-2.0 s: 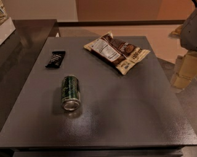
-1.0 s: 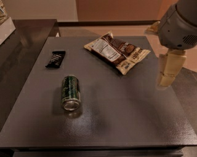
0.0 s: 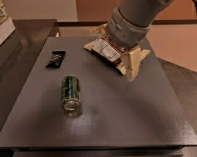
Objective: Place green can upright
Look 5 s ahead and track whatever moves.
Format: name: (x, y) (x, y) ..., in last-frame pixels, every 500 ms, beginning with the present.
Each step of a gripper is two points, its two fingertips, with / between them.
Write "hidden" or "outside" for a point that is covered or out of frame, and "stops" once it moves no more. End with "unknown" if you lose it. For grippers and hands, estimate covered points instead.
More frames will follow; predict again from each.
green soda can: (71, 93) (71, 93) (71, 93) (71, 93) (71, 93) (71, 93) (71, 93) (71, 93) (69, 92) (67, 91) (64, 90)
robot gripper: (91, 32)/(130, 81) (73, 41)/(123, 78) (58, 54)/(116, 80) (49, 67)/(109, 85) (44, 72)/(105, 87) (40, 75)/(101, 85) (39, 79)/(97, 84) (40, 83)/(96, 87) (44, 86)/(90, 88) (49, 88)/(83, 89) (54, 91)/(75, 90)

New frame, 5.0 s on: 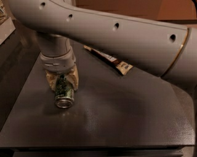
green soda can: (64, 90) (62, 82) (58, 72) (53, 65) (52, 64) (50, 62) (50, 60) (50, 57) (51, 55) (53, 59) (57, 65)
robot gripper: (54, 91)/(75, 90) (50, 83)/(74, 82) (44, 73)/(69, 71) (39, 67)/(64, 63) (37, 65)/(62, 62) (35, 64)/(59, 61) (34, 63)/(58, 59) (36, 58)/(55, 53) (38, 57)/(53, 50) (42, 63)/(54, 53) (49, 71)/(58, 56)

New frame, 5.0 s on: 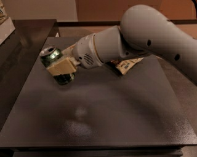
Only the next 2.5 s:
green soda can: (57, 65) (62, 69) (66, 73) (70, 76) (72, 78) (72, 78)
robot gripper: (49, 71)/(58, 56) (54, 75)/(63, 60) (59, 78)/(68, 63) (63, 80)/(72, 66) (65, 82)/(74, 68) (65, 83)/(74, 69)

